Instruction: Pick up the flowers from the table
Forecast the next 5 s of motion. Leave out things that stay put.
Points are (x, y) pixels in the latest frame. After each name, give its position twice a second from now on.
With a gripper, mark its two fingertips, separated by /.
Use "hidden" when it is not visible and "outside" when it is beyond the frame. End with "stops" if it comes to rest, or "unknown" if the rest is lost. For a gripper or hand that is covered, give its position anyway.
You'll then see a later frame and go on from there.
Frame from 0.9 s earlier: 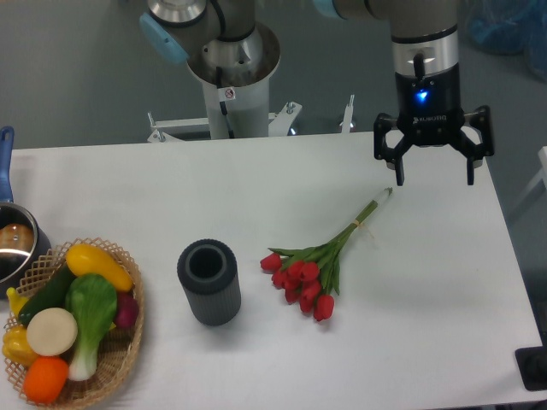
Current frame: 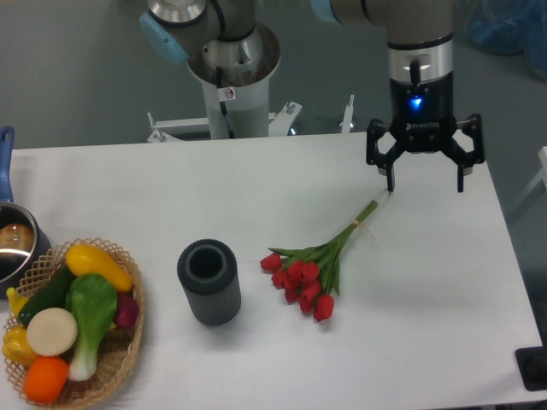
bouquet of red tulips: (316, 265) (316, 265) (316, 265) (316, 265) (316, 265) (316, 265) (316, 265) (316, 265) (317, 265) (326, 273) (341, 295)
gripper: (457, 189)/(394, 188) (439, 198)/(379, 196) (403, 213)/(349, 206) (392, 220)/(346, 205) (386, 226)/(347, 203) (366, 233)/(331, 209) (363, 242)/(328, 217) (352, 240)/(334, 227) (349, 238)/(341, 232) (353, 238)/(349, 236) (369, 254)/(365, 252)

